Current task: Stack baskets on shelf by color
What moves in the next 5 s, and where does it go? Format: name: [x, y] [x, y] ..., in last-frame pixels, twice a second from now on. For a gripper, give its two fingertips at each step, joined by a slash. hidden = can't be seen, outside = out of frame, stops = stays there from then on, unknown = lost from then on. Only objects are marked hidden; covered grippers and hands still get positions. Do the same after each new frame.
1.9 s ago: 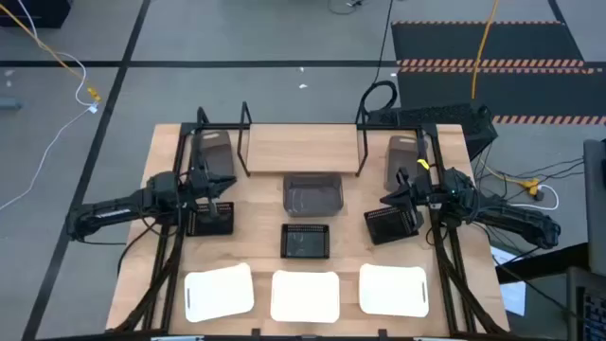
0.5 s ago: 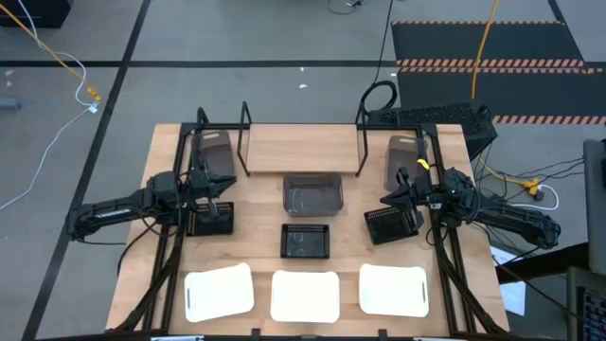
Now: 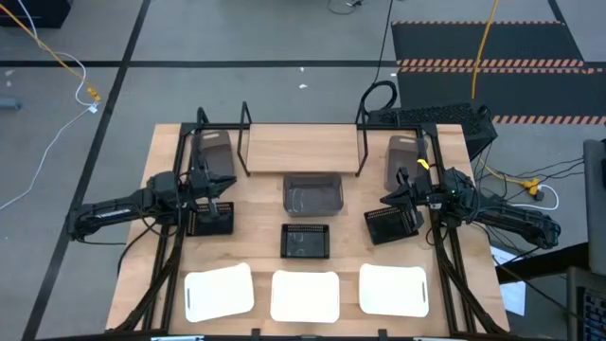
robot's right gripper: [379, 203]/[379, 203] [379, 203]/[379, 203] [379, 203]/[379, 203] [379, 203]/[379, 203] [379, 203]/[379, 203] [379, 203]/[379, 203] [379, 203]/[379, 203] [382, 194]/[382, 194] [383, 170]/[383, 170] [375, 176]/[376, 169] [371, 181]/[372, 170]

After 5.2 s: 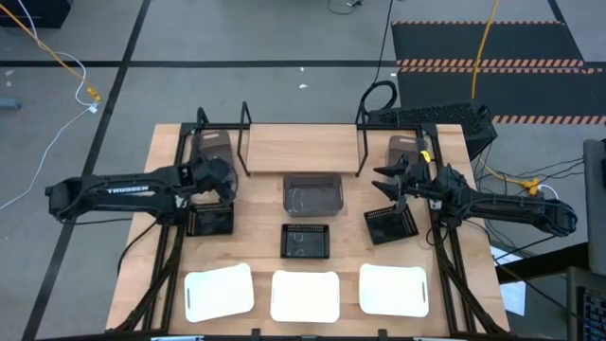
gray translucent basket: [213, 158] [202, 151] [213, 110] [245, 107] [272, 139] [266, 142] stops
robot's left gripper: [226, 173]/[232, 181] [230, 174]/[230, 175] [230, 127]/[230, 127] [288, 137]/[288, 137] [283, 164]/[283, 165] [280, 168]/[280, 170] [287, 150]/[289, 157] [333, 164]/[337, 169] [344, 184]/[350, 189] [344, 181]/[349, 186] [336, 182]/[341, 187]
robot's right gripper: [371, 180]/[373, 169] [372, 178]/[373, 169] [370, 182]/[371, 175] [373, 183]/[372, 176] [371, 192]/[370, 186] [371, 190]/[371, 184] [372, 188]/[371, 181] [371, 180]/[372, 175] [371, 181]/[371, 176] stops

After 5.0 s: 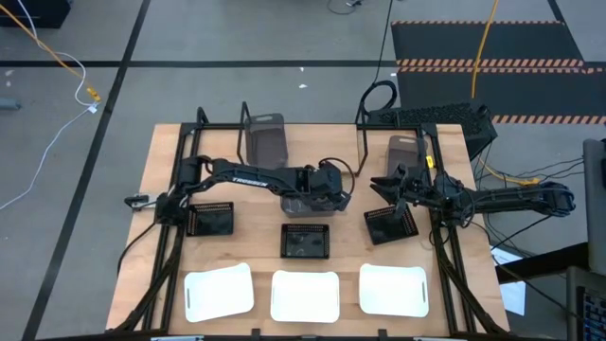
gray translucent basket: [310, 194] [311, 184] [324, 176] [324, 191] [322, 197] [324, 188] [314, 148] [285, 121] [274, 132] [266, 140] [265, 141]
robot's left gripper: [336, 182]/[341, 187] [338, 192]/[341, 194] [338, 202]/[339, 202] [331, 202]/[329, 210] [302, 205]/[295, 216] [297, 209]/[297, 209] [299, 168]/[299, 169] [267, 147]/[267, 147] [260, 163]/[260, 163] [264, 160]/[264, 169] [263, 162]/[263, 171]

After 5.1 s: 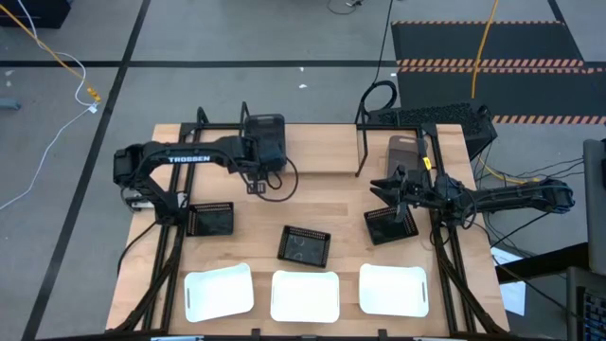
robot's left gripper: [262, 159]/[262, 168] [271, 134]/[272, 144] [323, 150]/[324, 161] [300, 160]/[302, 170] [282, 149]/[286, 158] [300, 130]/[305, 139] [287, 142]/[291, 151] [331, 152]/[332, 162] [378, 164]/[379, 175] [396, 165]/[398, 175] [393, 170]/[394, 180]
robot's right gripper: [369, 189]/[370, 183] [369, 184]/[370, 177] [388, 163]/[392, 157] [396, 177]/[400, 171] [393, 177]/[397, 171] [386, 177]/[389, 171] [385, 179]/[388, 172] [381, 184]/[383, 177] [398, 171]/[400, 163] [406, 164]/[409, 157] [398, 171]/[401, 164]

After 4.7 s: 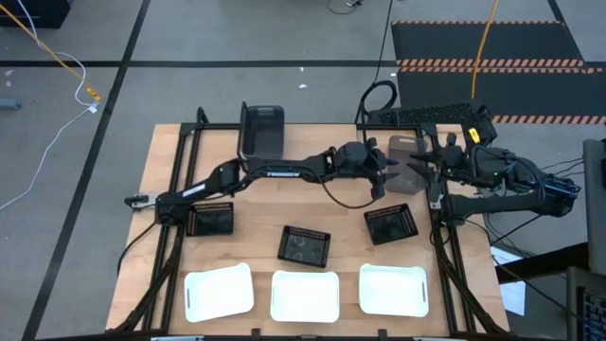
gray translucent basket: [405, 165] [405, 165] [405, 165] [405, 165] [405, 165] [405, 165] [405, 164] [404, 163] [405, 149] [407, 118] [370, 128]
robot's left gripper: [398, 165]/[400, 174] [379, 166]/[380, 177] [336, 159]/[337, 170] [307, 147]/[311, 157] [306, 147]/[310, 158] [299, 151]/[303, 162] [299, 151]/[303, 161] [298, 151]/[302, 161] [299, 150]/[303, 160] [314, 157]/[315, 169] [332, 169]/[332, 180]
robot's right gripper: [406, 164]/[409, 157] [397, 178]/[399, 171] [388, 192]/[390, 186] [402, 154]/[405, 148] [399, 145]/[401, 138] [407, 136]/[411, 128] [401, 137]/[406, 129] [402, 136]/[404, 133] [416, 123]/[416, 122] [432, 97]/[432, 97] [398, 105]/[398, 105]

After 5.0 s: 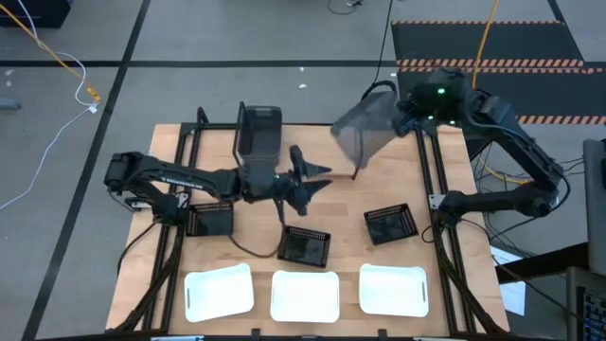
gray translucent basket: [370, 128] [339, 153] [331, 161] [334, 166] [330, 162] [330, 161] [310, 144] [286, 132] [262, 127] [262, 123] [262, 119]
robot's left gripper: [332, 169]/[332, 180] [333, 177]/[330, 186] [316, 181]/[311, 190] [320, 190]/[315, 200] [312, 179]/[307, 187] [314, 182]/[314, 183] [307, 174]/[307, 174] [260, 147]/[260, 147] [263, 150]/[263, 150] [265, 140]/[265, 140] [263, 126]/[263, 126]
robot's right gripper: [398, 105]/[398, 105] [362, 126]/[362, 126] [351, 135]/[351, 135] [352, 135]/[352, 135] [348, 137]/[348, 137] [348, 137]/[348, 137] [354, 122]/[358, 113] [367, 140]/[370, 129] [361, 176]/[362, 165] stops

